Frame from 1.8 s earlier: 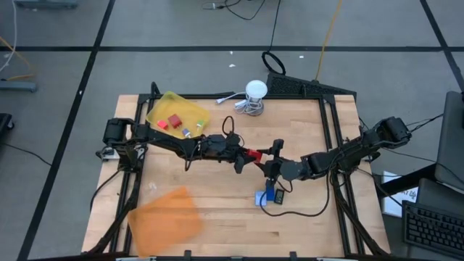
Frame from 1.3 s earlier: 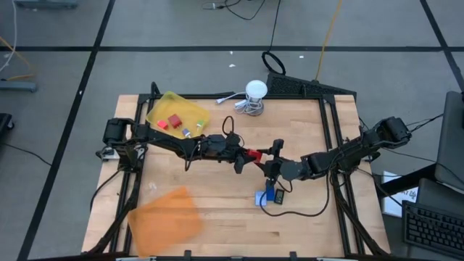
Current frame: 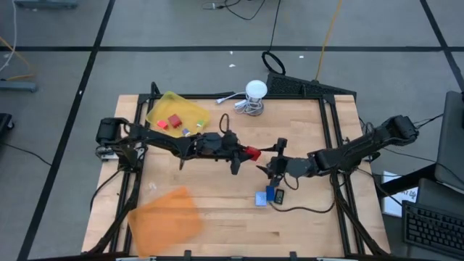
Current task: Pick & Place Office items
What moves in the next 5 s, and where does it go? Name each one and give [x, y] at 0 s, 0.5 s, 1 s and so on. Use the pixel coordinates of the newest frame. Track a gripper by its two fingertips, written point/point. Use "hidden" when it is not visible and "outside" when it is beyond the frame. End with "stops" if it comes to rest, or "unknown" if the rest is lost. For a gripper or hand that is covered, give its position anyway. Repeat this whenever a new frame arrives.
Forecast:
red plug adapter: [252, 153] [237, 147] [221, 141] [214, 138] [209, 133] [195, 123] [181, 119] [176, 120] [175, 120] [177, 120] [181, 122]
robot's left gripper: [252, 150]/[254, 154] [234, 141]/[236, 146] [220, 139]/[222, 144] [214, 137]/[216, 141] [211, 133]/[214, 137] [194, 119]/[198, 121] [178, 117]/[183, 117] [176, 119]/[181, 119] [176, 120]/[180, 120] [178, 117]/[183, 116] [182, 119]/[187, 119]
robot's right gripper: [257, 166]/[259, 151] [267, 168]/[268, 153] [273, 169]/[273, 154] [275, 161]/[274, 147] [277, 153]/[277, 140] [277, 152]/[278, 140] [277, 152]/[278, 140] [277, 152]/[278, 140] [277, 150]/[278, 138] stops

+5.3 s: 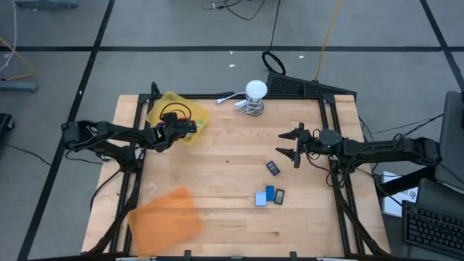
light blue plug adapter: [260, 199] [260, 199] [260, 199] [260, 199] [260, 199] [260, 199] [260, 199] [261, 198] [261, 197] [260, 191] [259, 181]
robot's left gripper: [182, 119]/[187, 119] [181, 114]/[189, 114] [193, 115]/[198, 116] [204, 118]/[208, 122] [203, 119]/[208, 123] [203, 120]/[207, 124] [201, 119]/[206, 123] [202, 120]/[206, 123] [201, 120]/[206, 123] [205, 123]/[208, 126] [210, 133]/[212, 137]
robot's right gripper: [276, 147]/[278, 136] [276, 148]/[278, 137] [277, 158]/[276, 146] [278, 170]/[276, 157] [267, 183]/[265, 169] [260, 199]/[256, 183] [261, 202]/[259, 186] [258, 210]/[255, 194] [259, 207]/[256, 194] [259, 202]/[256, 188] [257, 193]/[253, 179]

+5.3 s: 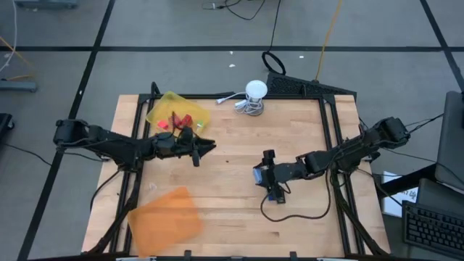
light blue plug adapter: [258, 175] [262, 160] [265, 153] [266, 153] [265, 152] [265, 152] [265, 153] [264, 153] [256, 149] [240, 144] [206, 129]
robot's left gripper: [215, 142]/[217, 146] [237, 153]/[239, 156] [251, 149]/[256, 154] [263, 149]/[269, 156] [265, 150]/[270, 157] [265, 150]/[269, 153] [266, 150]/[269, 153] [262, 147]/[265, 151] [258, 148]/[261, 152] [242, 141]/[245, 145] [208, 125]/[212, 128]
robot's right gripper: [255, 183]/[253, 169] [257, 165]/[257, 152] [258, 156]/[260, 144] [258, 156]/[260, 144] [257, 156]/[259, 144] [257, 155]/[259, 143] [257, 156]/[259, 144] [255, 161]/[259, 145] [263, 152]/[269, 136] stops

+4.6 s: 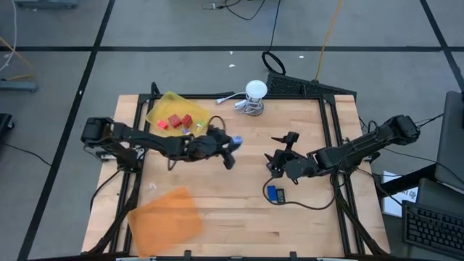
light blue plug adapter: [235, 142] [199, 126] [185, 121] [178, 120] [172, 112] [168, 114] [166, 116] [177, 128] stops
robot's left gripper: [238, 139]/[241, 143] [201, 123]/[206, 126] [186, 119]/[191, 120] [178, 118]/[183, 118] [174, 110]/[178, 112] [170, 113]/[174, 114] [167, 114]/[172, 114] [164, 115]/[172, 115] [187, 123]/[189, 129] [191, 147]/[189, 157] [216, 147]/[218, 159]
robot's right gripper: [265, 152]/[271, 137] [264, 153]/[271, 138] [264, 154]/[271, 139] [264, 154]/[270, 139] [263, 157]/[269, 141] [261, 156]/[267, 140] [261, 157]/[266, 141] [261, 157]/[266, 141] [260, 168]/[263, 151] [269, 197]/[263, 181] [268, 177]/[273, 163]

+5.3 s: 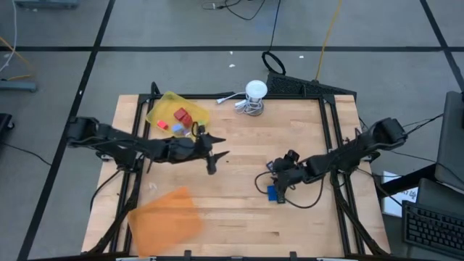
navy blue battery: [273, 168] [273, 168] [270, 167] [267, 160] [259, 150] [258, 150] [258, 150] [258, 150] [258, 150] [258, 147] [249, 148]
robot's left gripper: [226, 140]/[229, 151] [226, 133]/[230, 143] [226, 133]/[230, 143] [227, 131]/[232, 141] [230, 132]/[233, 136] [248, 144]/[252, 150] [251, 147]/[254, 152] [253, 147]/[257, 151] [253, 147]/[256, 151] [253, 145]/[254, 147] [246, 143]/[247, 146]
robot's right gripper: [270, 176]/[276, 163] [272, 176]/[277, 165] [273, 174]/[276, 167] [270, 167]/[273, 160] [263, 153]/[264, 145] [262, 153]/[263, 146] [261, 154]/[263, 147] [261, 154]/[263, 147] [261, 154]/[263, 147] [261, 155]/[263, 145] [270, 158]/[273, 143]

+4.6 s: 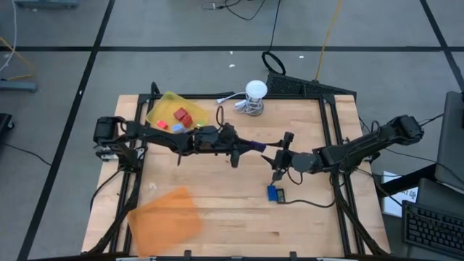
navy blue battery: [257, 146] [246, 149] [216, 181] [197, 200] [186, 210] [177, 218] stops
dark green battery: [281, 196] [281, 196] [281, 196] [281, 196] [281, 196] [281, 196] [281, 196] [281, 196] [281, 191] [283, 178] [284, 174]
robot's left gripper: [253, 144]/[254, 146] [242, 146]/[243, 149] [211, 176]/[210, 179] [187, 201]/[187, 204] [176, 207]/[176, 210] [177, 203]/[178, 208] [186, 188]/[185, 199] [210, 163]/[213, 172] [224, 149]/[227, 159] stops
robot's right gripper: [261, 155]/[264, 144] [272, 158]/[275, 144] [277, 156]/[280, 142] [276, 156]/[279, 143] [276, 157]/[279, 143] [276, 156]/[279, 143] [278, 176]/[277, 162] [283, 206]/[280, 192] [285, 211]/[282, 198] [283, 186]/[284, 174] [282, 181]/[286, 170]

